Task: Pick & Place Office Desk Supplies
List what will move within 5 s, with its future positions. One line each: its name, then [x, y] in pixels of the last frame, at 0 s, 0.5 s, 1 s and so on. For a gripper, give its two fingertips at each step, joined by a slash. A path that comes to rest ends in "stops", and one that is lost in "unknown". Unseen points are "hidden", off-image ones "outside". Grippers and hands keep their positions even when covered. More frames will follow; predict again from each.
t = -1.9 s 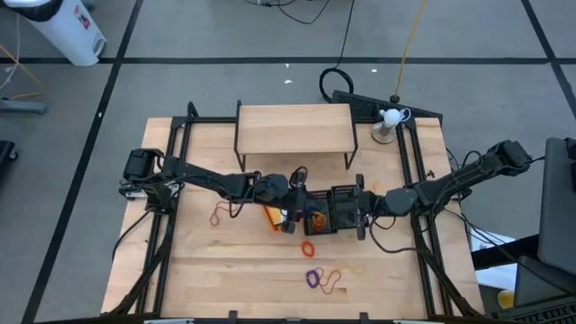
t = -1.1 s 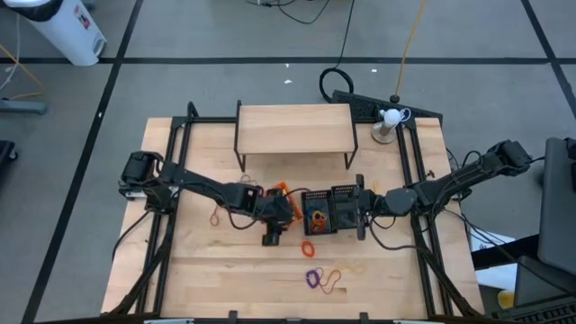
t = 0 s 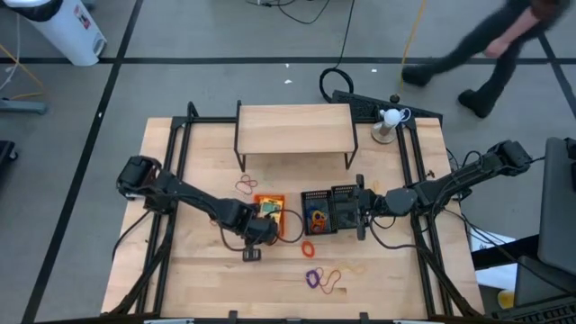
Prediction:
robot's left gripper: [258, 239]/[258, 240] [257, 237]/[258, 242] [258, 228]/[260, 242] [258, 225]/[260, 241] [260, 217]/[263, 233] [286, 223]/[286, 239] [288, 228]/[287, 245] [279, 245]/[276, 263] stops
robot's right gripper: [330, 209]/[330, 200] [330, 209]/[330, 200] [330, 209]/[330, 200] [330, 209]/[330, 200] [330, 209]/[330, 200] [330, 208]/[331, 199] [333, 221]/[332, 212] [331, 266]/[330, 258] [337, 274]/[338, 269] [344, 270]/[345, 264] [334, 266]/[335, 260]

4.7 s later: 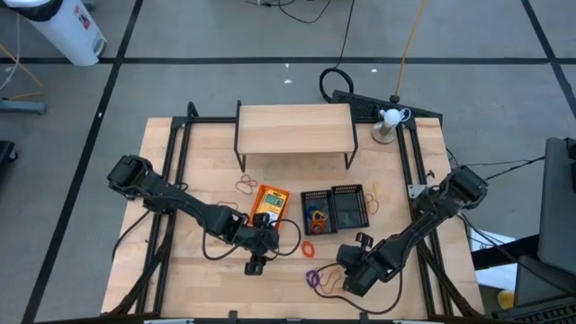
black plastic basket: [349, 207] [350, 208] [351, 209] [353, 225] [353, 237] stops
robot's left gripper: [275, 241]/[272, 259] [280, 245]/[278, 262] [281, 244]/[278, 262] [279, 244]/[275, 262] [279, 243]/[275, 260] [290, 237]/[287, 255] [315, 218]/[312, 236] [317, 193]/[316, 211] [319, 174]/[320, 192] [319, 171]/[320, 189] [311, 173]/[312, 191]
robot's right gripper: [342, 268]/[344, 262] [325, 261]/[327, 254] [314, 249]/[316, 244] [303, 251]/[305, 246] [299, 247]/[301, 242] [333, 248]/[336, 242] [350, 231]/[352, 227] [365, 239]/[368, 236] [361, 263]/[364, 259] [365, 264]/[369, 261] [372, 264]/[376, 261]

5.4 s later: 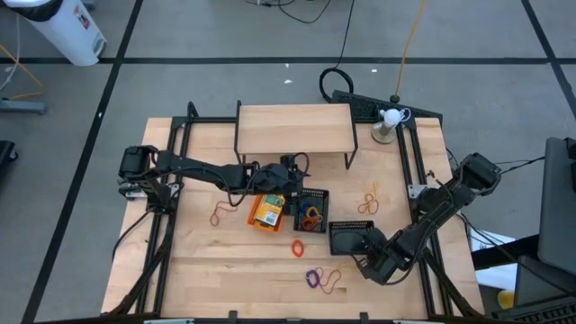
black plastic basket: [352, 238] [351, 232] [344, 219] [338, 212] stops
yellow rubber band: [375, 191] [375, 191] [375, 191] [375, 191] [375, 191] [375, 191] [375, 191] [375, 191] [373, 192] [372, 193] [353, 195]
robot's left gripper: [310, 176]/[311, 194] [310, 176]/[311, 194] [310, 176]/[311, 194] [310, 176]/[311, 194] [319, 171]/[319, 189] [317, 169]/[318, 187] [312, 164]/[314, 181] stops
robot's right gripper: [372, 262]/[376, 260] [376, 245]/[380, 243] [361, 222]/[365, 220] [354, 206]/[357, 204] [367, 204]/[369, 203] [369, 213]/[375, 209] [365, 215]/[374, 211] [363, 206]/[372, 203] [362, 203]/[368, 200] [367, 197]/[367, 197] [358, 182]/[358, 182]

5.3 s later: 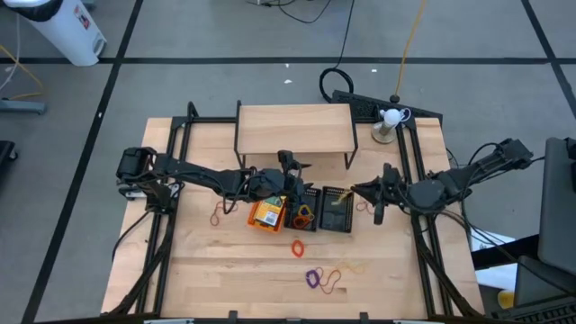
red rubber band: [365, 203] [365, 203] [365, 203] [365, 203] [365, 203] [365, 203] [365, 203] [364, 203] [363, 196] [364, 178] [358, 177]
robot's right gripper: [353, 184]/[353, 184] [348, 195]/[349, 191] [348, 199]/[351, 188] [367, 204]/[373, 198] [367, 211]/[373, 204] [366, 213]/[372, 206] [365, 214]/[371, 208] [368, 205]/[368, 205] [370, 191]/[370, 191] [368, 170]/[368, 170] [346, 175]/[346, 175]

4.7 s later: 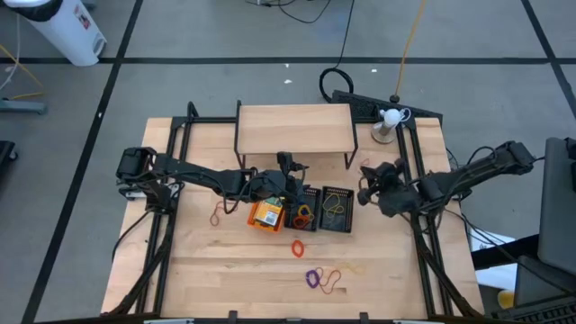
red rubber band: [365, 167] [353, 184] [341, 200] [336, 208] stops
red rubber band: [221, 212] [221, 212] [221, 212] [221, 212] [221, 212] [221, 212] [221, 212] [221, 212] [222, 212] [233, 208] [253, 201]
robot's left gripper: [309, 167]/[310, 184] [309, 166]/[310, 183] [309, 166]/[310, 183] [309, 166]/[310, 183] [302, 170]/[302, 186] [247, 181]/[248, 198] [218, 194]/[224, 206] [210, 197]/[219, 207] [213, 203]/[221, 211] [234, 207]/[234, 207] [261, 189]/[261, 189]
robot's right gripper: [362, 164]/[362, 164] [346, 180]/[346, 180] [341, 199]/[341, 199] [341, 201]/[341, 198] [340, 205]/[342, 194] [340, 202]/[342, 192] [339, 200]/[342, 190] [337, 198]/[340, 189] [337, 199]/[340, 189] [335, 196]/[338, 187] [335, 196]/[336, 185]

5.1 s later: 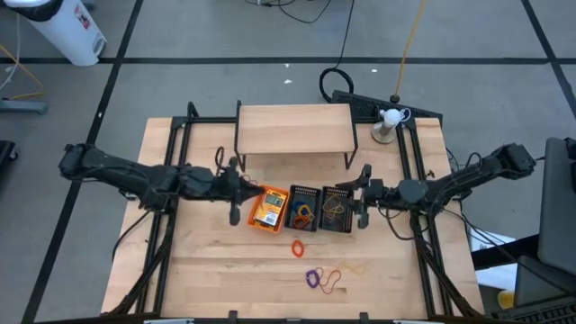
red rubber band: [259, 200] [273, 201] [286, 203] [293, 203] [296, 204] [297, 203] [298, 201] [298, 201] [298, 201] [308, 203] [320, 204]
robot's left gripper: [266, 190]/[266, 190] [287, 199]/[287, 200] [292, 196]/[292, 196] [293, 195]/[293, 195] [296, 195]/[296, 195] [298, 194]/[298, 194] [299, 192]/[299, 192] [299, 190]/[299, 190] [297, 192]/[297, 193] [297, 192]/[297, 193] [296, 183]/[298, 195]
robot's right gripper: [335, 193]/[336, 183] [321, 196]/[321, 186] [309, 204]/[309, 194] [310, 205]/[309, 195] [310, 204]/[309, 194] [309, 202]/[308, 192] [309, 205]/[307, 195] [298, 215]/[295, 205] [294, 213]/[292, 204] [293, 210]/[293, 209] [300, 206]/[300, 206]

